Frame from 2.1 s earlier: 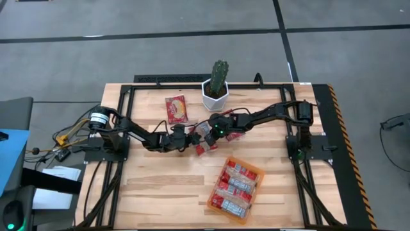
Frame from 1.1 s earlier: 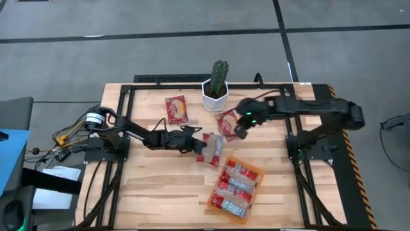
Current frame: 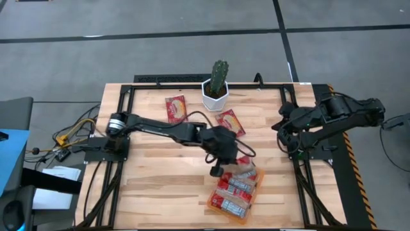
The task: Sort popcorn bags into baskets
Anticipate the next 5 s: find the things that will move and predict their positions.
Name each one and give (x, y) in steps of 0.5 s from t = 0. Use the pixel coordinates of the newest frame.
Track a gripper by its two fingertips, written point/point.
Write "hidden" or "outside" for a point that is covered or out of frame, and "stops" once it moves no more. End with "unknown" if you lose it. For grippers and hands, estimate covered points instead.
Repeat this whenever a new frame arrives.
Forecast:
red popcorn bag with blue label: (238, 169) (237, 176) stops
red popcorn bag: (230, 125) (230, 125) (230, 125) (230, 125) (230, 125) (226, 128) (220, 132) (214, 136) (208, 137) (207, 141) (208, 144)
robot's left gripper: (238, 163)/(238, 163) (238, 172)/(237, 173) (239, 165)/(236, 174) (203, 112)/(205, 122) (187, 123)/(191, 125) (189, 132)/(194, 132) (198, 133)/(203, 134) (198, 137)/(205, 137) (199, 136)/(205, 136) (198, 134)/(203, 134) (203, 137)/(203, 137)
robot's right gripper: (271, 129)/(272, 128) (273, 129)/(273, 128) (273, 123)/(274, 122) (253, 125)/(254, 125) (243, 117)/(244, 117) (236, 122)/(236, 122) (222, 126)/(222, 126) (224, 128)/(224, 128) (220, 139)/(220, 139) (210, 143)/(210, 143) (215, 137)/(215, 137)

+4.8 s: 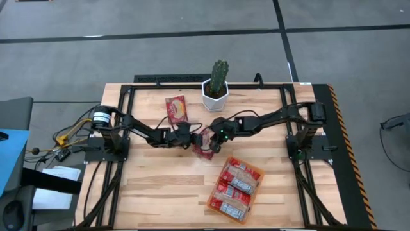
red popcorn bag: (206, 144) (206, 145) (204, 147) (203, 148) (206, 150) (219, 169) (228, 187) (230, 198) (230, 203) stops
robot's left gripper: (201, 136)/(202, 136) (201, 143)/(204, 144) (201, 145)/(207, 146) (203, 143)/(204, 143) (207, 143)/(207, 143) (224, 164)/(224, 165) (234, 188)/(234, 188) (230, 200)/(229, 200) (229, 203)/(228, 204) (234, 197)/(229, 203) (226, 168)/(222, 176)
robot's right gripper: (210, 140)/(210, 140) (223, 136)/(224, 136) (219, 147)/(219, 147) (214, 142)/(214, 142) (238, 127)/(238, 127) (258, 129)/(258, 128) (261, 128)/(261, 128) (260, 127)/(261, 127) (260, 127)/(261, 127) (260, 127)/(261, 126) (258, 152)/(258, 151)

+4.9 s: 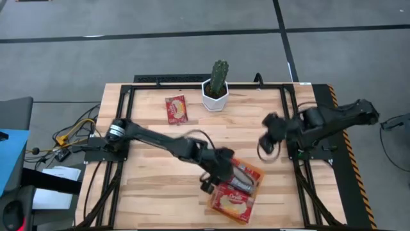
red popcorn bag: (176, 110) (176, 110) (176, 110) (176, 110) (178, 109) (180, 107) (193, 125) (201, 147) (200, 146) (197, 148) (201, 153)
robot's left gripper: (232, 177)/(228, 184) (207, 151)/(204, 159) (204, 148)/(202, 157) (190, 132)/(192, 140) (173, 111)/(181, 113) (173, 112)/(182, 111) (184, 129)/(191, 130) (197, 139)/(202, 140) (185, 138)/(191, 140) (194, 142)/(200, 143) (198, 143)/(199, 143)
robot's right gripper: (259, 140)/(260, 138) (258, 202)/(258, 202) (251, 217)/(251, 216) (256, 213)/(257, 213) (256, 203)/(257, 202) (253, 194)/(253, 193) (254, 180)/(254, 180) (229, 159)/(229, 158) (216, 154)/(217, 153) (206, 154)/(207, 154) (205, 150)/(205, 149)

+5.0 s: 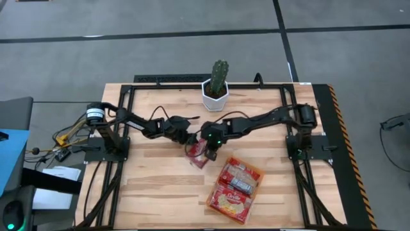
red popcorn bag: (201, 153) (205, 152) (203, 151) (201, 148) (199, 145) (216, 149) (233, 153) (240, 169) (239, 178) stops
robot's left gripper: (198, 143)/(199, 143) (202, 144)/(203, 144) (195, 147)/(199, 151) (194, 147)/(198, 151) (195, 145)/(198, 148) (205, 142)/(205, 142) (227, 143)/(227, 143) (236, 166)/(236, 166) (234, 174)/(233, 175) (235, 176)/(233, 179) (239, 159)/(235, 168)
robot's right gripper: (205, 150)/(205, 149) (225, 139)/(225, 138) (215, 154)/(216, 154) (212, 160)/(212, 159) (207, 151)/(208, 150) (230, 141)/(230, 140) (256, 137)/(256, 136) (267, 138)/(267, 137) (266, 139)/(266, 138) (266, 139)/(266, 138) (264, 137)/(264, 135)

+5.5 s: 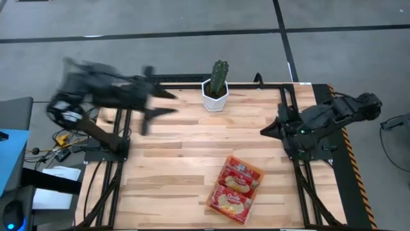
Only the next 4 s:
robot's left gripper: (180, 100)/(180, 111) (142, 99)/(142, 109) (151, 119)/(151, 126) (159, 126)/(160, 131) stops
robot's right gripper: (262, 135)/(262, 133) (291, 108)/(290, 106) (274, 121)/(274, 119) (259, 129)/(259, 127) (258, 131)/(258, 129) stops

